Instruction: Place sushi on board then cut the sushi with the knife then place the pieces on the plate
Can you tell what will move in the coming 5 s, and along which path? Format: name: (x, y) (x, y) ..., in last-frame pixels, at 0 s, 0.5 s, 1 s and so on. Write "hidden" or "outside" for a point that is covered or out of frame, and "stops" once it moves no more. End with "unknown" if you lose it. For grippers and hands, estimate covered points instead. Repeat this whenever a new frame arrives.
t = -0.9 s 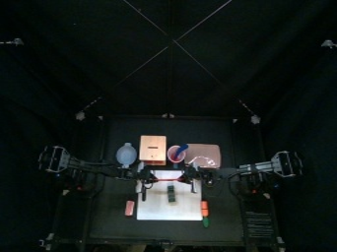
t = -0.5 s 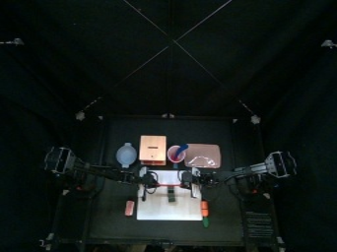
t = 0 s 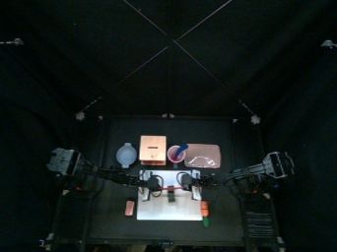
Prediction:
dark green sushi piece: (171, 188) (171, 188) (171, 188) (171, 188) (171, 187) (171, 183) stops

